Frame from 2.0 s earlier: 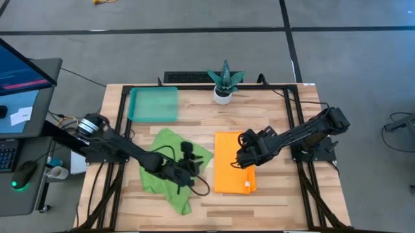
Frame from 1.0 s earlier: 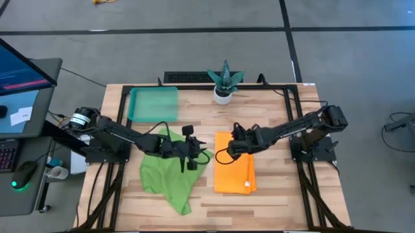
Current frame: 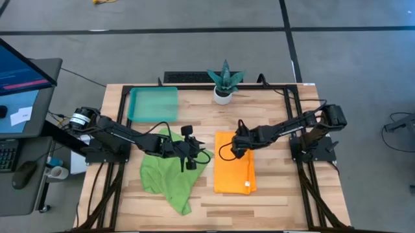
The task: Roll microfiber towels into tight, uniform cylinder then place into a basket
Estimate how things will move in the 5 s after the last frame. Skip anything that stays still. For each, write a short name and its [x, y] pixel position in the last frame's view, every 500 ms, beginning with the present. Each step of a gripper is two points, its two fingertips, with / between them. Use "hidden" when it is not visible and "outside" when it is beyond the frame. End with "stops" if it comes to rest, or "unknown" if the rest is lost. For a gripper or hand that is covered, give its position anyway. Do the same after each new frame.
robot's left gripper: [205, 144]/[205, 148] [205, 144]/[205, 148] [205, 149]/[205, 153] [204, 149]/[204, 153] [204, 155]/[204, 159] [205, 157]/[204, 161] [210, 160]/[209, 164] [216, 162]/[215, 167] [214, 169]/[212, 177] [215, 176]/[211, 184] [224, 180]/[220, 187]
robot's right gripper: [240, 145]/[247, 138] [241, 141]/[250, 136] [242, 143]/[250, 138] [243, 138]/[252, 134] [248, 126]/[257, 122] [249, 127]/[258, 122] [246, 148]/[254, 141] [243, 156]/[249, 147] [241, 169]/[245, 158] [247, 187]/[249, 176] [252, 193]/[253, 181]

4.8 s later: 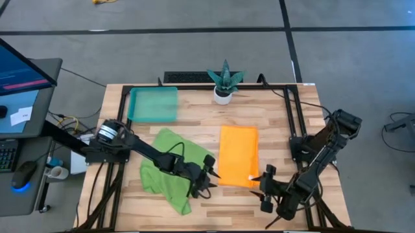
orange microfiber towel: [239, 156] [239, 156] [239, 156] [238, 156] [237, 156] [237, 159] [235, 166] [234, 169] [236, 166] [237, 162] [239, 160]
robot's left gripper: [221, 179]/[218, 186] [226, 180]/[222, 186] [224, 175]/[221, 182] [223, 177]/[222, 179] [222, 180]/[222, 181] [220, 180]/[219, 180] [215, 183]/[215, 183] [217, 164]/[217, 165] [223, 152]/[223, 152] [224, 149]/[224, 149] [224, 148]/[224, 148]
robot's right gripper: [250, 192]/[252, 180] [250, 191]/[251, 179] [250, 192]/[251, 180] [249, 188]/[251, 177] [250, 181]/[251, 178] [248, 187]/[248, 187] [241, 199]/[241, 199] [246, 181]/[247, 181] [250, 170]/[251, 170] [252, 166]/[252, 165] [254, 162]/[254, 161]

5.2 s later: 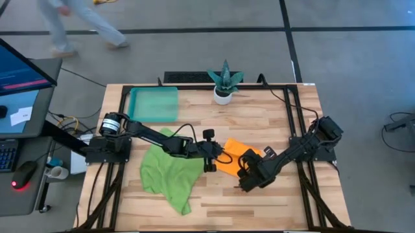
orange microfiber towel: [239, 159] [243, 157] [243, 156] [244, 156] [244, 155] [244, 155] [242, 155] [244, 155] [245, 154] [246, 150] [246, 145]
robot's left gripper: [224, 148]/[224, 148] [221, 147]/[222, 150] [223, 170]/[222, 173] [231, 162]/[230, 165] [228, 160]/[227, 163] [226, 160]/[225, 163] [224, 164]/[223, 167] [222, 169]/[221, 172] [223, 167]/[222, 170] [221, 162]/[221, 165] [217, 164]/[216, 167]
robot's right gripper: [254, 161]/[254, 161] [255, 156]/[256, 156] [255, 153]/[257, 152] [255, 153]/[255, 152] [254, 153]/[256, 151] [258, 148]/[265, 143] [247, 159]/[252, 154] [256, 152]/[259, 151] [259, 151]/[260, 151] [257, 144]/[258, 143] [251, 132]/[253, 131]

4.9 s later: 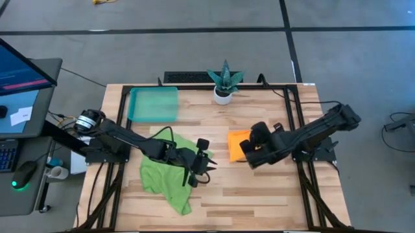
robot's left gripper: [217, 163]/[217, 167] [218, 159]/[217, 162] [218, 159]/[218, 162] [224, 158]/[223, 161] [227, 155]/[227, 158] [223, 156]/[223, 159] [228, 152]/[228, 157] [232, 145]/[232, 153] [233, 141]/[235, 147] [234, 136]/[236, 142] [236, 140]/[237, 145]
robot's right gripper: [253, 132]/[255, 131] [249, 135]/[250, 134] [248, 133]/[250, 132] [248, 133]/[250, 132] [248, 139]/[250, 138] [254, 150]/[255, 149] [254, 144]/[255, 143] [254, 149]/[255, 148] stops

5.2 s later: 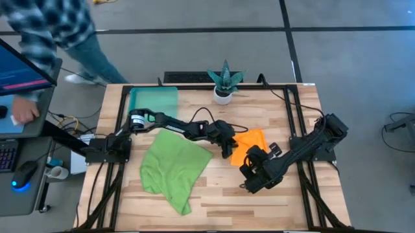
orange microfiber towel: [249, 148] [248, 151] [247, 162] [244, 168] [241, 171] [240, 173] [238, 175] stops
robot's left gripper: [238, 144]/[238, 146] [236, 162]/[236, 163] [234, 183]/[234, 183] [226, 190]/[226, 190] [218, 189]/[218, 189] [216, 192]/[216, 192] stops
robot's right gripper: [254, 154]/[255, 153] [256, 165]/[257, 164] [258, 186]/[259, 185] [255, 194]/[257, 191] [255, 197]/[259, 191] [241, 175]/[245, 168] [228, 171]/[229, 163] [233, 170]/[234, 163] [244, 168]/[246, 162] [230, 167]/[231, 161] [224, 166]/[225, 160]

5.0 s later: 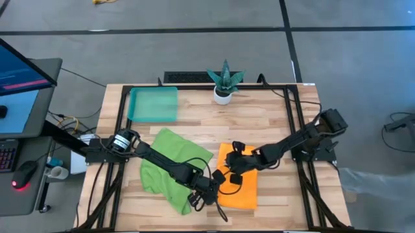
orange microfiber towel: [237, 176] [237, 176] [237, 177] [237, 178] [237, 179] [239, 182] [242, 185] stops
robot's left gripper: [215, 194]/[215, 194] [215, 194]/[215, 194] [215, 193]/[215, 193] [214, 193]/[214, 193] [215, 191]/[212, 194] [212, 194]/[209, 199] [227, 191]/[224, 195] [235, 180]/[232, 184] [233, 175]/[232, 180] stops
robot's right gripper: [224, 166]/[225, 160] [225, 169]/[225, 163] [227, 175]/[227, 174] [238, 193]/[238, 192] [246, 202]/[246, 202] [251, 207]/[251, 206] [255, 210]/[254, 210] [254, 209]/[254, 208] [256, 212]/[256, 209] [256, 215]/[257, 207] [252, 197]/[254, 191]

